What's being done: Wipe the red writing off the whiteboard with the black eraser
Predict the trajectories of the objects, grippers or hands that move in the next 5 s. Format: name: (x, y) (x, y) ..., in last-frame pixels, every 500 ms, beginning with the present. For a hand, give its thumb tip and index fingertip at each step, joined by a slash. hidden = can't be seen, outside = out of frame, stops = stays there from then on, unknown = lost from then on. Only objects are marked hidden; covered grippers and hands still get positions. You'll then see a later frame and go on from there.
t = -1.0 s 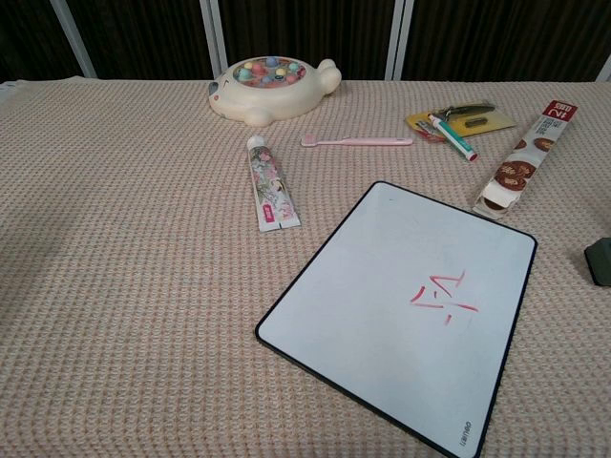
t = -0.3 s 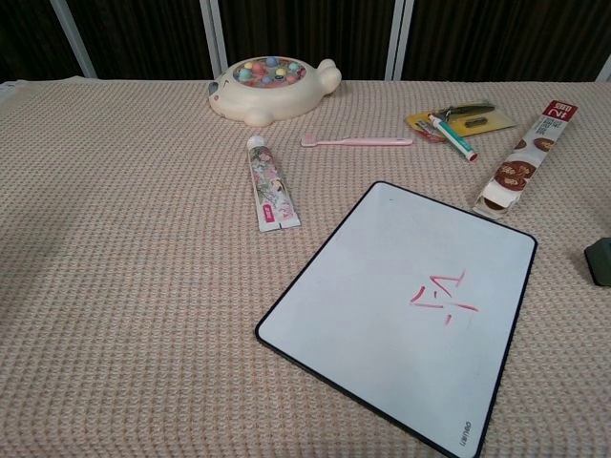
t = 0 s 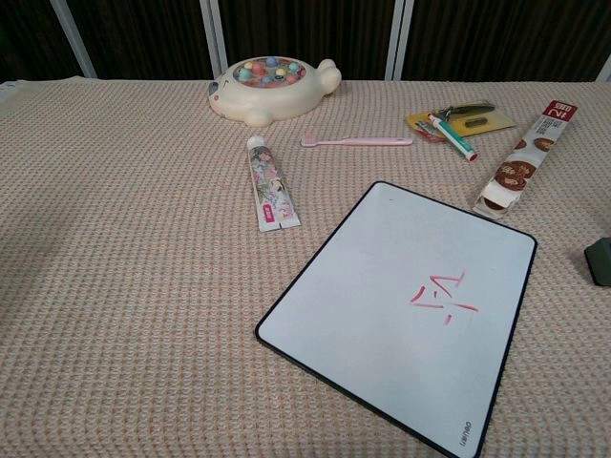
black eraser: (609, 261) (609, 261) (609, 261) (609, 261) (609, 261) (609, 260) (609, 256) (597, 232) (536, 208) (456, 224) (424, 259)
right robot hand: outside outside outside outside outside outside outside outside (555, 225)/(534, 189) (471, 240)/(450, 204) (438, 276)/(416, 239)

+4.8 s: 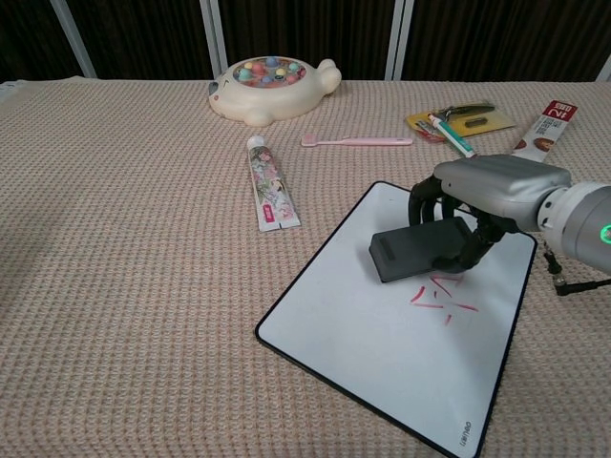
black eraser: (423, 248) (425, 276) (446, 303) (470, 283) (469, 256) (469, 274) (482, 279) (534, 236) (596, 227) (609, 253) (609, 260)
right robot hand: (436, 264)/(416, 228) (440, 294)/(416, 255) (462, 323)/(435, 280) (484, 301)/(460, 261) (482, 274)/(462, 237) (482, 295)/(461, 255) (495, 301)/(472, 259) (547, 256)/(526, 216) (601, 246)/(590, 207) outside outside

